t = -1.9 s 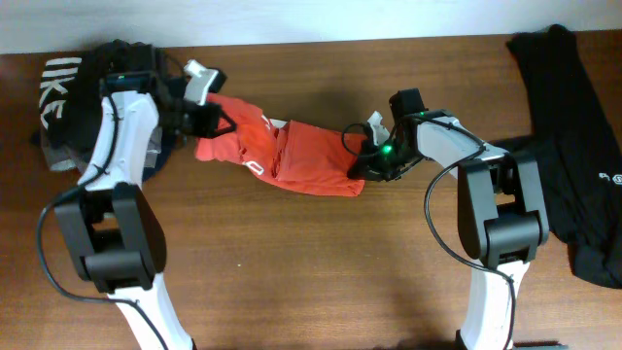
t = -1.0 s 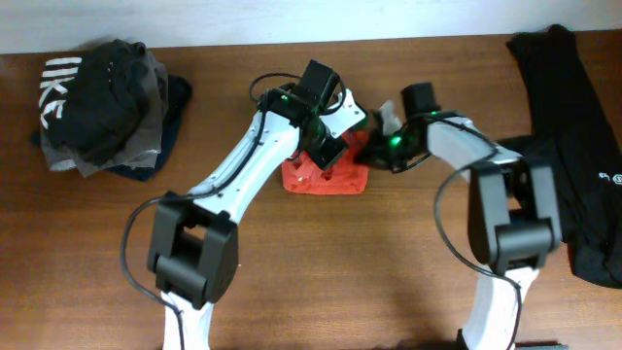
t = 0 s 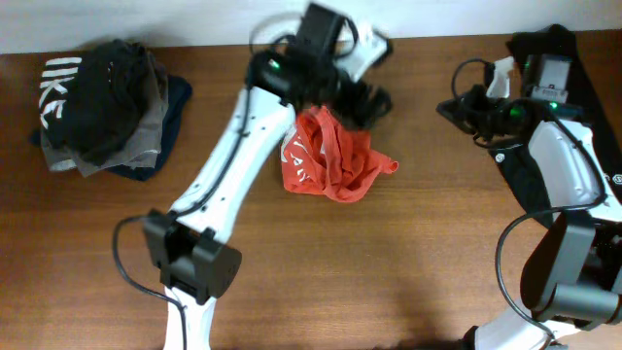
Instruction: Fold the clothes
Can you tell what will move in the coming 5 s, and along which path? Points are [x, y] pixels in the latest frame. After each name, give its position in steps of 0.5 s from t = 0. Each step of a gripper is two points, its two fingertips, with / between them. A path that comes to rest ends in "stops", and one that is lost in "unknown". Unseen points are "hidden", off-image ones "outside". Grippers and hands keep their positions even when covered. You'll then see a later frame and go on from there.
red T-shirt with white lettering: [331, 158] [331, 158] [331, 158] [331, 158] [331, 158] [333, 156] [354, 155] [360, 158] stops
robot's left gripper: [352, 68]/[389, 97] [212, 9]/[264, 20] [190, 23]/[243, 29] [185, 25]/[239, 31] [186, 27]/[240, 33] [189, 31]/[241, 37] [188, 31]/[240, 37] [188, 34]/[240, 40] stops
robot's right gripper: [435, 109]/[435, 110] [338, 128]/[350, 126] [324, 135]/[338, 130] [319, 132]/[333, 127] [320, 138]/[328, 135] [357, 123]/[357, 123] [404, 137]/[420, 140] [384, 124]/[408, 127] [355, 144]/[368, 146] [360, 139]/[375, 141] [368, 137]/[368, 137]

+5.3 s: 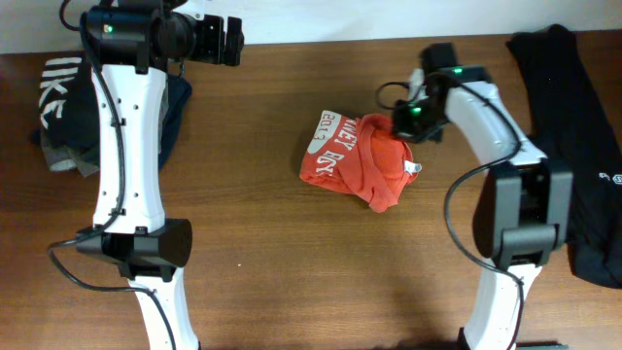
red T-shirt with white lettering: [360, 158] [360, 158] [360, 158] [360, 159] [361, 159] [371, 160] [387, 162] [391, 162] [391, 162] [390, 163] [369, 156]
robot's left gripper: [189, 36]/[241, 43] [190, 38]/[241, 44] [190, 38]/[241, 44] [190, 38]/[241, 44] [190, 39]/[241, 45] [190, 39]/[241, 45] [190, 39]/[241, 45] [211, 50]/[259, 56] [352, 128]/[357, 131] [359, 163]/[359, 163] [333, 148]/[333, 148]
robot's right gripper: [397, 137]/[398, 137] [369, 133]/[380, 137] [364, 138]/[370, 140] [361, 139]/[369, 141] [362, 140]/[363, 141] [408, 150]/[412, 152] [415, 155]/[416, 155] [425, 144]/[430, 146] [482, 132]/[491, 137] stops

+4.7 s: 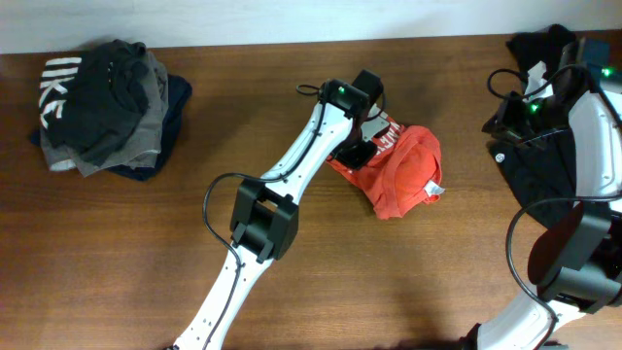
red T-shirt with white lettering: [390, 163] [356, 151] [342, 146] [342, 146] [342, 145] [339, 137] [333, 121] [328, 108] [313, 107] [308, 113] [307, 115]
robot's left gripper: [354, 164]/[354, 164] [296, 127]/[296, 127] [251, 105]/[266, 113] [316, 101]/[334, 136] [352, 165]/[360, 200] [341, 166]/[347, 200] [350, 156]/[350, 156] [329, 129]/[330, 130] [286, 54]/[287, 56] [295, 62]/[297, 63] [323, 101]/[324, 103]

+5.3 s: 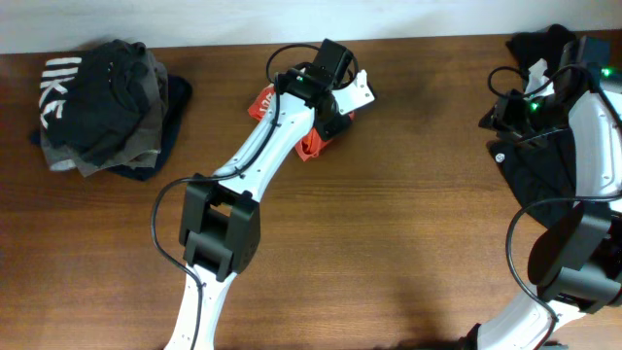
red T-shirt with white lettering: [303, 115] [296, 109] [290, 105] [285, 100] [280, 95] [267, 92] [249, 89] [177, 66] [105, 43] [53, 50] [24, 68]
robot's left gripper: [334, 117]/[335, 118] [327, 129]/[338, 146] [319, 122]/[332, 143] [310, 111]/[320, 127] [309, 111]/[310, 113] [294, 114]/[295, 116] [266, 71]/[268, 73] [218, 34]/[221, 36] outside [2, 15]/[7, 17] outside

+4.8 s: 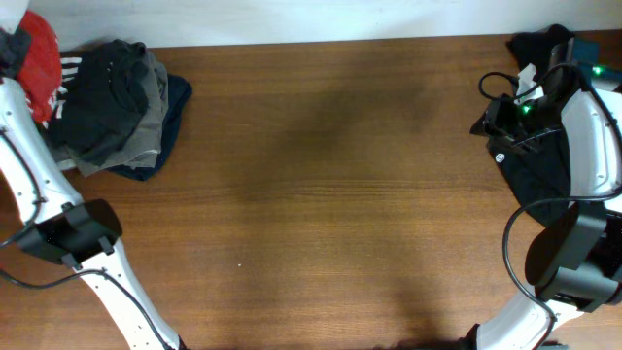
red T-shirt with white lettering: [30, 66] [16, 71] [8, 68] [34, 74] [60, 80] [86, 86] [87, 81] stops
robot's left gripper: outside outside outside [29, 52]/[33, 54] [118, 50]/[150, 63] [145, 36]/[183, 56] [198, 27]/[234, 35] [220, 30]/[257, 39] stops
robot's right gripper: [471, 131]/[488, 140] [471, 132]/[488, 142] [471, 131]/[488, 141] [471, 134]/[488, 144] [471, 133]/[489, 143] [471, 131]/[491, 141] [509, 82]/[568, 91] [527, 101]/[597, 107] [531, 94]/[605, 97] [469, 150]/[538, 133] [431, 213]/[486, 198]

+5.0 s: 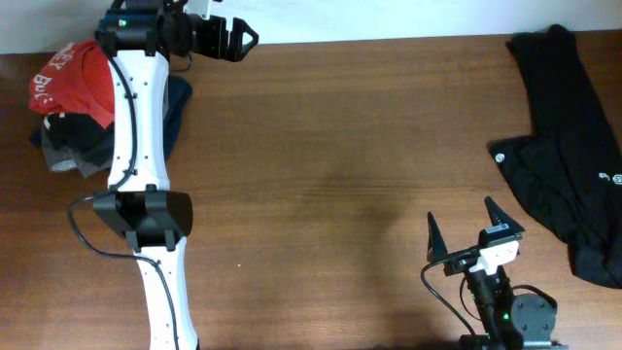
robot's left gripper: [218, 30]/[256, 39] [218, 30]/[256, 39] [218, 30]/[256, 39] [218, 30]/[256, 39] [218, 30]/[256, 39] [209, 38]/[251, 46] [176, 27]/[240, 53] [169, 165]/[225, 179] [167, 214]/[220, 221] [163, 221]/[217, 226] [165, 220]/[218, 227]
robot's right gripper: [431, 213]/[486, 198] [421, 219]/[470, 206] stops

